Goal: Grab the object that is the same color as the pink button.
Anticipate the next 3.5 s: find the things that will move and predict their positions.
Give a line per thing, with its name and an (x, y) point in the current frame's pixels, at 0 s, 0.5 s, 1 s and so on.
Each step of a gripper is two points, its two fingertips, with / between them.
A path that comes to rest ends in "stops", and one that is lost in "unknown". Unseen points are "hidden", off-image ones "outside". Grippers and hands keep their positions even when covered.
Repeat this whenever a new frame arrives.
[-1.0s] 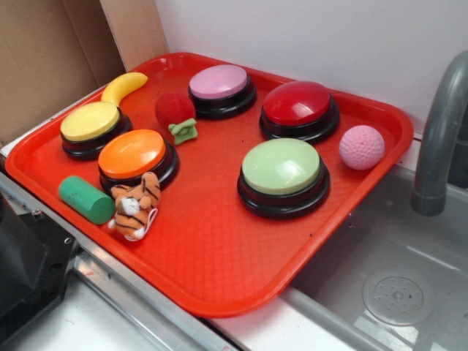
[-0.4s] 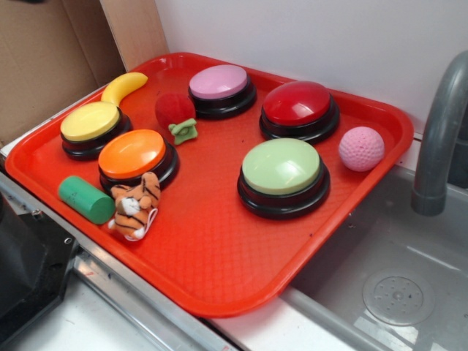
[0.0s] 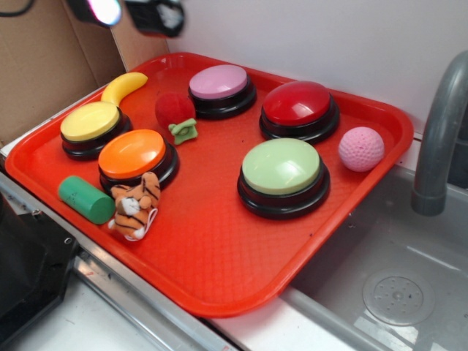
pink golf ball: (361, 149) (361, 149) (361, 149) (362, 149) (362, 149) (360, 140) (346, 95) (294, 40)
robot's right gripper: (114, 41)/(162, 47) (243, 88)/(303, 96) (322, 123)/(384, 137) (329, 137)/(388, 156) (343, 148)/(379, 159) (352, 149)/(377, 156) (344, 124)/(361, 130) (292, 30)/(306, 34)

